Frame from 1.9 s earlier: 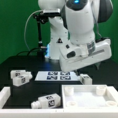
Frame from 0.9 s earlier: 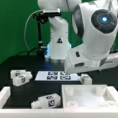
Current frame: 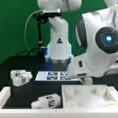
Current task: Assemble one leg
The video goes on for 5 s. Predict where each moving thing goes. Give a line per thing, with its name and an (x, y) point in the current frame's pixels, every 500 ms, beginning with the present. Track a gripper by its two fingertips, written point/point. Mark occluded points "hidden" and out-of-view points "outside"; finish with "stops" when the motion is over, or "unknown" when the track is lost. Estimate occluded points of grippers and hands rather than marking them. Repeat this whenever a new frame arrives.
white table leg with tags: (86, 79) (86, 79) (89, 79) (92, 73) (92, 66) (93, 70) (96, 66) (101, 69) (107, 77) (109, 82) (111, 85)
gripper: (84, 78)/(99, 76) (82, 82)/(97, 78) (86, 81)/(95, 79) (89, 74)/(95, 73) (89, 62)/(96, 60) (91, 64)/(98, 62) (91, 66)/(98, 64) (93, 62)/(101, 61) (97, 66)/(106, 65) (105, 77)/(113, 75) (107, 79)/(116, 78)

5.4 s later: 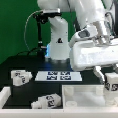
white table leg with tags: (112, 88) (112, 92) (112, 93) (112, 92) (111, 92) (112, 92) (112, 92) (112, 92) (111, 92) stops
gripper: (107, 82)/(116, 80) (108, 87)/(116, 85) (108, 87)/(117, 86) (103, 89)/outside (103, 89)/outside (104, 85)/outside (104, 89)/outside (107, 89)/(117, 86) (106, 89)/(116, 86) (108, 88)/(117, 88) (109, 87)/(117, 89)

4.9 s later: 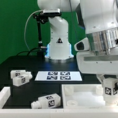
white table leg with tags: (110, 92) (111, 92) (112, 92) (112, 93) (111, 93) (112, 93) stops
gripper: (108, 87)/(117, 88) (104, 88)/outside (106, 88)/outside (103, 90)/outside (104, 90)/(115, 87) (107, 89)/(117, 87) (109, 88)/(117, 89) (106, 88)/outside (101, 89)/outside (102, 90)/outside (107, 88)/(117, 87)

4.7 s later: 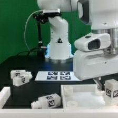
gripper: (103, 90)/outside (107, 88)/(117, 87) (109, 87)/(117, 89) (102, 86)/outside (99, 89)/outside (104, 91)/outside (109, 90)/outside (107, 89)/(117, 91) (108, 88)/(115, 91) (111, 87)/(112, 91) (111, 87)/(111, 91)

